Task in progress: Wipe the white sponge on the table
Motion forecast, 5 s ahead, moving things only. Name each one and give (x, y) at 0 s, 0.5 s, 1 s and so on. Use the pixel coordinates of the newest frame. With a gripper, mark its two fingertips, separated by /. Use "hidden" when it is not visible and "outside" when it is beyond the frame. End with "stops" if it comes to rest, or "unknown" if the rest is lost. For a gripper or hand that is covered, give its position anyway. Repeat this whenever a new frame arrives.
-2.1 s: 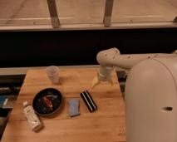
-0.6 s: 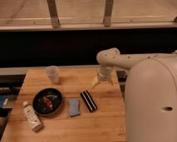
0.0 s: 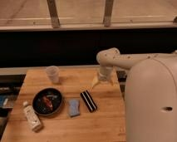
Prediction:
black eraser with white stripes: (89, 101) (89, 101) (89, 101) (89, 101) (89, 101) (89, 101) (90, 101) (92, 101) (93, 101) hidden hidden
robot's right gripper: (93, 88)/(109, 85) (85, 88)/(101, 82) (69, 95)/(84, 86) (65, 103)/(80, 93) (66, 107)/(81, 97) (66, 109)/(81, 100) (68, 108)/(83, 99) (73, 104)/(88, 96) (73, 104)/(89, 97) (71, 107)/(87, 99) (74, 107)/(82, 103)

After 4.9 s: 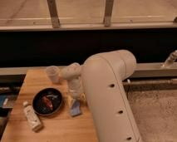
pale blue sponge: (75, 108) (78, 107) (80, 101) (85, 93) (80, 91) (83, 94) (88, 99) hidden hidden hidden (78, 109)
black eraser with white stripes: hidden (93, 101) (93, 101) (93, 101) hidden hidden (96, 100) hidden hidden hidden (97, 99)
robot's right gripper: (73, 108)/(83, 102) (77, 105)/(79, 104) (81, 96)/(82, 95) (87, 90)/(88, 89) (81, 85)/(82, 85) (74, 92)/(75, 92) (86, 97)/(87, 96) (95, 94)/(96, 93) (87, 87)/(88, 86) (77, 86)/(78, 86) (75, 98)/(76, 98)

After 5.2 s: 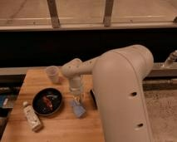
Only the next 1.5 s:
pale blue sponge: (78, 109) (84, 103) (84, 93) (78, 94)
robot's right gripper: (79, 103)/(80, 102) (87, 98)/(87, 97) (85, 87)/(86, 87) (78, 91)/(79, 90)

